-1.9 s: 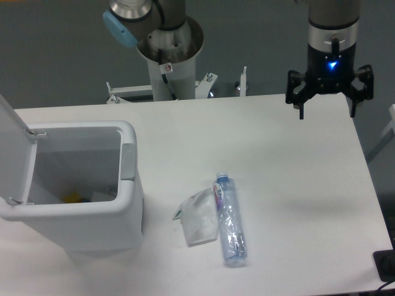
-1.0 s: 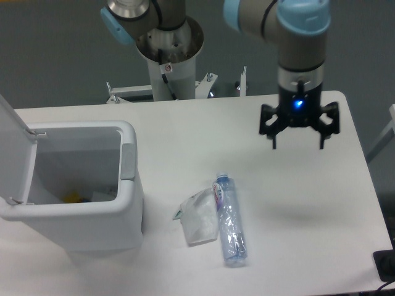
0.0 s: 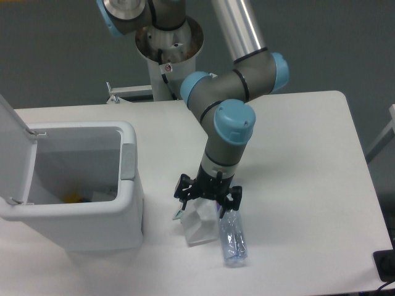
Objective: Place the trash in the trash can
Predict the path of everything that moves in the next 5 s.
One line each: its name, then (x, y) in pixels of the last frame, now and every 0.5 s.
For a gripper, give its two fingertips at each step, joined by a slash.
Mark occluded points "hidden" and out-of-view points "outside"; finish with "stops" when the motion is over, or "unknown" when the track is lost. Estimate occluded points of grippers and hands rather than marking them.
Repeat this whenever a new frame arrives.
white plastic wrapper: (199, 218) (199, 219) (202, 222) (208, 228) (188, 220) (114, 183) (83, 182) (83, 196) stops
gripper: (219, 214)/(185, 206) (206, 224)/(184, 220) (195, 223)/(191, 222) (190, 221)/(190, 221) (206, 209)/(205, 208) (95, 142)/(94, 142) (69, 162)/(46, 154) (131, 162)/(76, 150) (259, 191)/(211, 194) (278, 211)/(240, 218) (259, 223)/(224, 224)

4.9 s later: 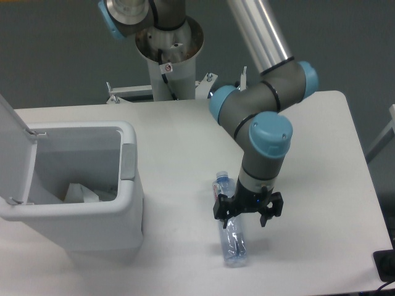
clear plastic bottle: (230, 220) (230, 220) (230, 220) (230, 220) (230, 221) (240, 227) (240, 226) (185, 206) (115, 185) (88, 187) (83, 182)
gripper: (261, 221)/(226, 223) (251, 235)/(217, 234) (249, 237)/(216, 236) (242, 236)/(218, 236) (243, 236)/(220, 236) (247, 239)/(225, 238) (264, 253)/(235, 252) (216, 227)/(177, 220) (80, 217)/(41, 202) (55, 200)/(16, 181) (143, 193)/(87, 177)

